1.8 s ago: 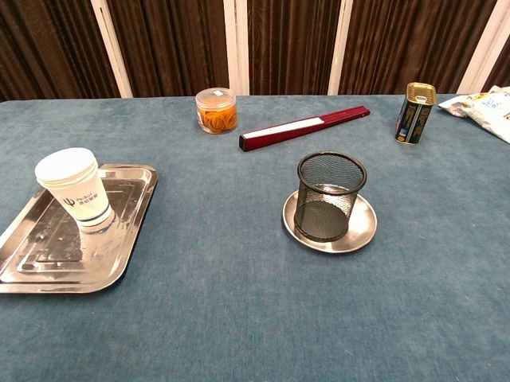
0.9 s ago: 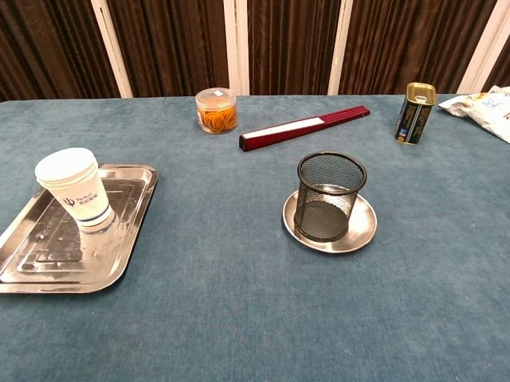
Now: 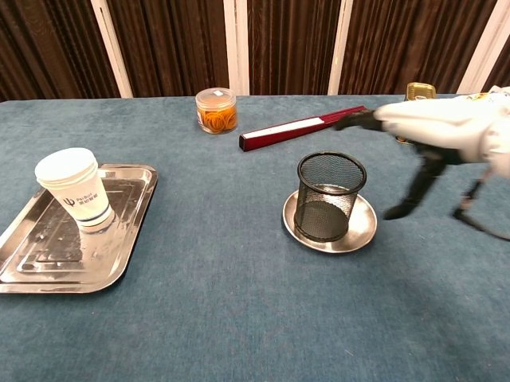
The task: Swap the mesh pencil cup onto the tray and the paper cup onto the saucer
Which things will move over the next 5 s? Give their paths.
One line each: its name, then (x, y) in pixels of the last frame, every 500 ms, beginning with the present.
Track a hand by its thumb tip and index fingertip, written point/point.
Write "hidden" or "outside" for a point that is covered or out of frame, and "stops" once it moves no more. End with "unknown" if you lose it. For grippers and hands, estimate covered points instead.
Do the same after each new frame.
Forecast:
black mesh pencil cup: (328, 197) (328, 197) (327, 199) (320, 181) (280, 150) (249, 164) (245, 169) stops
left robot hand: outside outside outside outside outside outside outside outside (41, 196)/(92, 124) (77, 205)/(120, 138) (70, 209)/(109, 152)
right robot hand: (385, 216)/(335, 127) (316, 217)/(273, 133) (324, 211)/(294, 155) (318, 191)/(294, 144) (275, 157)/(255, 112) (240, 175)/(217, 122) (260, 161)/(229, 88) (442, 169)/(403, 75) outside outside outside

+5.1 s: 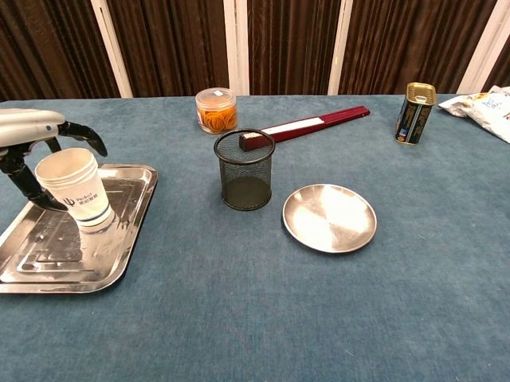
white paper cup: (77, 187) (76, 190) (98, 146) (182, 205) (207, 219) stops
left robot hand: (66, 209)/(105, 154) (72, 197)/(100, 166) (88, 149)/(115, 115) (176, 212)/(205, 181) (203, 240)/(245, 189) (208, 194)/(248, 133) (240, 168)/(273, 107) (244, 181)/(274, 123) (241, 184)/(270, 128) (241, 181)/(267, 133) (241, 175)/(263, 132)

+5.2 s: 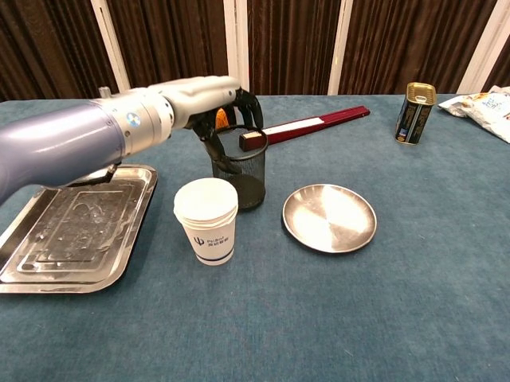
black mesh pencil cup: (238, 168) (210, 127) (124, 136) (89, 174) (86, 191) stops
left robot hand: (240, 171)/(261, 128) (207, 131)/(229, 84) (115, 140)/(147, 98) (78, 177)/(112, 129) (68, 190)/(111, 134) (59, 175)/(109, 105) (81, 127)/(124, 40) outside outside outside outside
right robot hand: outside outside outside outside outside outside outside (405, 222)/(339, 123) (287, 247)/(221, 149) (230, 247)/(174, 156) (225, 237)/(183, 170)

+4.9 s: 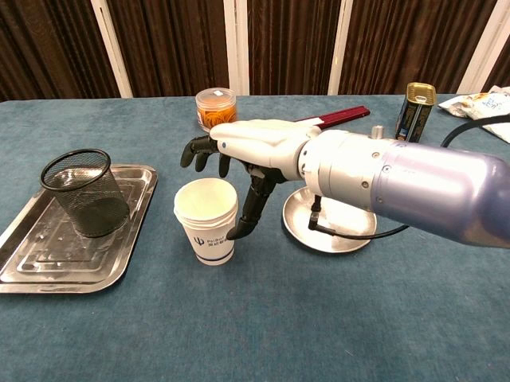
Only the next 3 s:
white paper cup: (209, 220) (210, 220) (239, 190) (285, 177) (320, 180) (326, 186) (326, 189)
right robot hand: (228, 236)/(183, 166) (215, 240)/(184, 186) (241, 207)/(216, 154) (288, 190)/(266, 140) (325, 191)/(303, 145) (347, 194)/(311, 128) outside

